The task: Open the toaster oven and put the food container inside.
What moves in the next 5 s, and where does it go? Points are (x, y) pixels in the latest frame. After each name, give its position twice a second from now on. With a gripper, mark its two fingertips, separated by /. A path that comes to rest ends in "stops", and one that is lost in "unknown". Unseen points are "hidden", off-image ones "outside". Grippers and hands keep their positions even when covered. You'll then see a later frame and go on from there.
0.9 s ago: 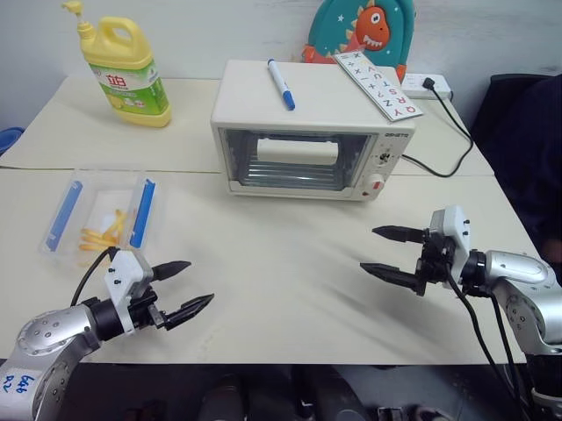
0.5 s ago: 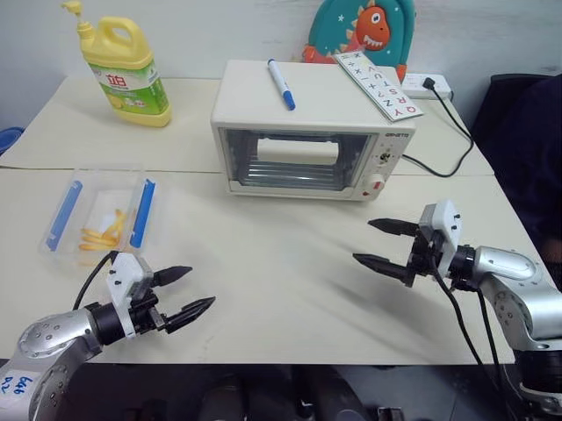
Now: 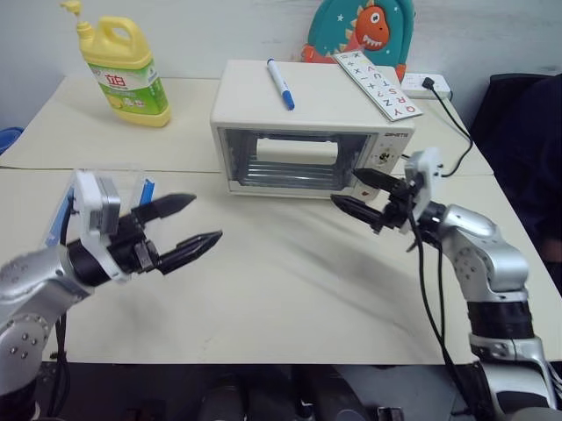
glass toaster oven door with white handle: (294, 161) (294, 177) (292, 196) (293, 207) (291, 221) (289, 228) (291, 229) (293, 230) (290, 228) (292, 229) (294, 230)
clear food container with blue clips and fries: (104, 217) (104, 217) (104, 217) (104, 217) (104, 217) (104, 217) (106, 214) (110, 209) (108, 209) (186, 205) (265, 205)
left gripper: (197, 196)/(222, 232) (205, 165)/(225, 194) (215, 133)/(228, 150) (233, 178)/(238, 184) (240, 217)/(242, 219) (178, 247)/(196, 258) (114, 245)/(130, 256) (91, 222)/(93, 228) (83, 231)/(85, 235) (150, 209)/(150, 214) (219, 195)/(218, 201)
right gripper: (351, 171)/(330, 196) (335, 192)/(314, 221) (319, 212)/(298, 246) (334, 222)/(317, 257) (361, 210)/(347, 254) (342, 197)/(338, 245) (314, 195)/(319, 243) (314, 193)/(318, 239) (325, 195)/(323, 240) (355, 206)/(347, 247) (383, 216)/(369, 252)

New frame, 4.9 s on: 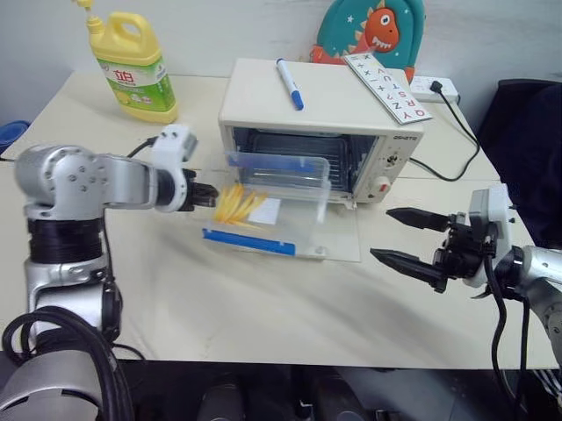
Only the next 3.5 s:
clear food container with blue clips and fries: (263, 204) (274, 209) (285, 214) (291, 202) (298, 174) (300, 160) (296, 159) (293, 159)
left gripper: (219, 192)/(218, 198) (218, 205)/(217, 210) (217, 218)/(216, 222) (246, 229)/(245, 232) (277, 202)/(276, 205) (258, 188)/(263, 199) (220, 179)/(225, 213) (198, 165)/(199, 217)
right gripper: (385, 211)/(370, 250) (374, 236)/(364, 259) (362, 260)/(359, 269) (337, 248)/(336, 251) (321, 204)/(320, 207) (331, 213)/(331, 216) (339, 240)/(338, 243) (337, 235)/(336, 239)

